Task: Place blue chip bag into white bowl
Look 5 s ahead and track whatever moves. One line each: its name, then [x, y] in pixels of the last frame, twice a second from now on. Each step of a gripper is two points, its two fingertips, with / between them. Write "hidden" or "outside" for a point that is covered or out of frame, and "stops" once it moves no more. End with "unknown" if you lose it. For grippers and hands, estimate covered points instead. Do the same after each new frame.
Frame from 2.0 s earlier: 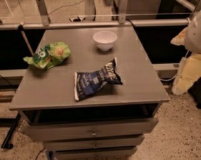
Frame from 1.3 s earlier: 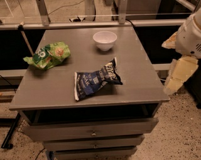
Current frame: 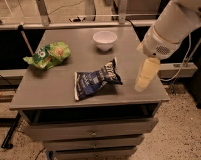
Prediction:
blue chip bag: [96, 81] [96, 81] [96, 81] [96, 81] [96, 81] [97, 82] [108, 80] [121, 71] [131, 65] [133, 52] [132, 42]
robot gripper: [139, 89]/[137, 49] [129, 90]/[130, 53] [121, 91]/[125, 58] [115, 91]/[119, 60] [110, 91]/[114, 62] [111, 82]/[112, 70] [120, 73]/[119, 68] [132, 64]/[131, 59] [142, 57]/[141, 52] [144, 44]/[143, 40] [141, 34]/[140, 30]

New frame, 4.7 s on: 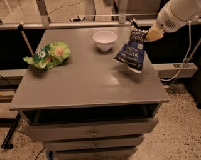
blue chip bag: [133, 48] [131, 39] [129, 36] [126, 30] [122, 25] [116, 19] [111, 20] [108, 22] [104, 25] [101, 29] [99, 32]
robot gripper: [144, 41]/[143, 36] [140, 31]/[139, 27] [138, 28]/[137, 24] [133, 22]/[132, 18] [128, 16]/[127, 12] [122, 10]/[121, 6] [117, 11]/[116, 7] [113, 14]/[112, 9] [109, 18]/[108, 13] [107, 22]/[106, 18] [106, 25]/[106, 21]

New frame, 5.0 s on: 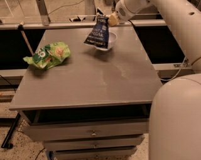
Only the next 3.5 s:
blue chip bag: [99, 32] [101, 30] [102, 29] [102, 28] [99, 30] [97, 33] stops
robot gripper: [106, 25]/[106, 21] [108, 23]/[107, 19] [109, 22]/[108, 18] [109, 22]/[108, 17] [106, 25]/[106, 17] [102, 29]/[105, 15] [103, 30]/[109, 14] [106, 29]/[112, 13]

